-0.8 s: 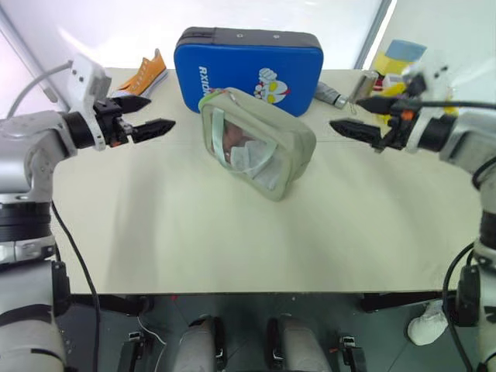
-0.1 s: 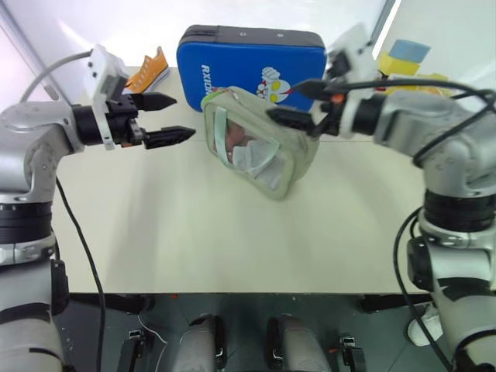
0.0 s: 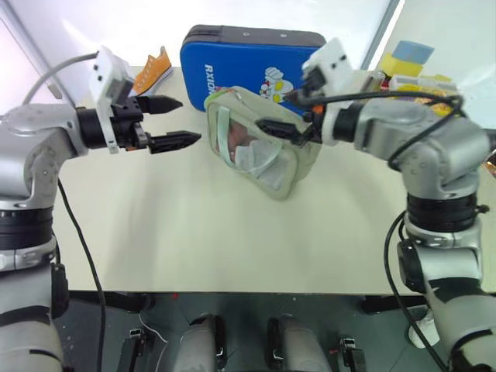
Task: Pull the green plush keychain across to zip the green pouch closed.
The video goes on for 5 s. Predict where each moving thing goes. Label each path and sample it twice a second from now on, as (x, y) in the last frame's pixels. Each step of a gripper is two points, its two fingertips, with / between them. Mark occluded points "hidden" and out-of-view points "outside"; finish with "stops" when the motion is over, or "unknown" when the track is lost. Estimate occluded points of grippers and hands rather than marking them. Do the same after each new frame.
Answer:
green pouch: (263, 141) (252, 152) (241, 164) (236, 170) (236, 170) stops
green plush keychain: (212, 96) (193, 119) (175, 141) (167, 157) (166, 153) (168, 154) (170, 145) (192, 134) (217, 137) (220, 136) (222, 132)
left gripper: (184, 105)/(201, 136) (175, 104)/(195, 135) (167, 104)/(189, 135) (170, 115)/(192, 144) (122, 121)/(146, 146) (143, 129)/(162, 154) (161, 131)/(171, 147) (188, 126)/(191, 132) (189, 108)/(201, 134) (174, 127)/(192, 162) (177, 155)/(186, 171)
right gripper: (282, 97)/(255, 122) (275, 115)/(257, 134) (269, 134)/(259, 146) (261, 150)/(260, 173) (292, 146)/(285, 179) (284, 157)/(278, 175) (279, 163)/(273, 172) (276, 159)/(269, 168) (274, 157)/(267, 165) stops

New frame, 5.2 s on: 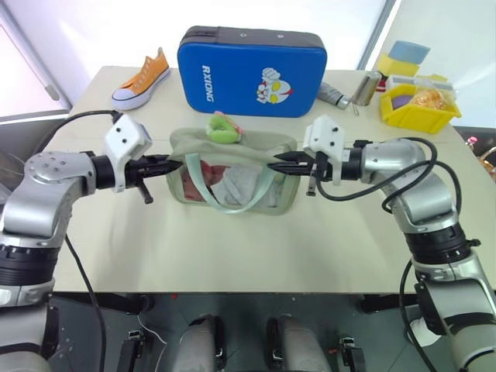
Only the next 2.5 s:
green pouch: (233, 170) (234, 170) (235, 170) (236, 170) (240, 169) (243, 171)
green plush keychain: (223, 129) (223, 128) (223, 127) (229, 122) (332, 126) (319, 180)
left gripper: (179, 160)/(183, 164) (180, 160)/(184, 164) (181, 160)/(185, 164) (183, 160)/(186, 164) (185, 164)/(189, 167) (189, 164)/(193, 167)
right gripper: (273, 156)/(267, 164) (252, 144)/(247, 155) (231, 131)/(228, 146) (234, 122)/(229, 130) (332, 119)/(329, 126) (314, 174)/(312, 181)

